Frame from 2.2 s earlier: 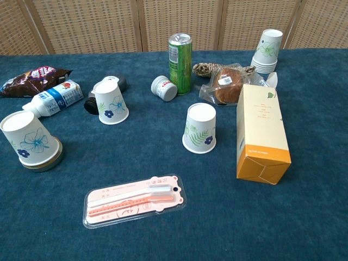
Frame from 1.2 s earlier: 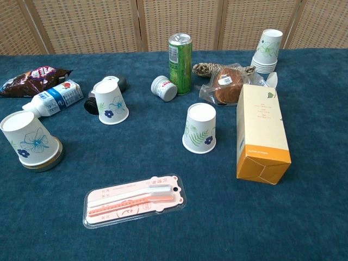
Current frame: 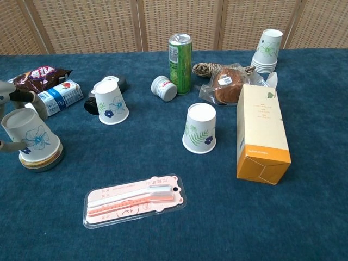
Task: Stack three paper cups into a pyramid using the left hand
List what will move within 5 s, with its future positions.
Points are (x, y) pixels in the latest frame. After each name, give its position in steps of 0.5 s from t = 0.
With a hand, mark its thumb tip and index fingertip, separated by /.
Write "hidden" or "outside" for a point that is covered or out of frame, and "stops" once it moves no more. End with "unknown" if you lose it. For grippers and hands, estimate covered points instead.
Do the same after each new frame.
white paper cup with blue flowers: (32, 135) (42, 124) (81, 110) (126, 117) (148, 123) (153, 128) stops
silver five-fingered robot hand: (27, 145)/(46, 118) (40, 133)/(55, 109) (79, 119)/(93, 95) (125, 127)/(139, 103) (146, 130)/(159, 105) (141, 124)/(160, 83) (113, 100)/(132, 51) (101, 101)/(118, 56) (103, 108)/(119, 66) (104, 108)/(114, 81) (100, 100)/(109, 77)

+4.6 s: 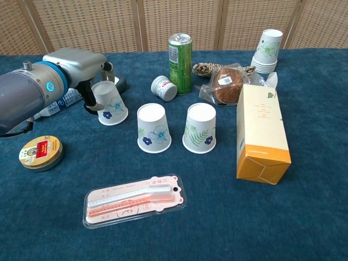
white paper cup with blue flowers: (109, 103) (106, 95) (94, 72) (118, 70) (154, 80) (170, 86) (171, 89) (173, 93) stops
silver five-fingered robot hand: (104, 107)/(113, 84) (99, 98)/(108, 76) (84, 76)/(97, 52) (104, 74)/(123, 47) (141, 84)/(162, 56) (160, 90)/(180, 63) (162, 93)/(181, 66) (164, 96)/(188, 59) (152, 86)/(185, 30) outside outside

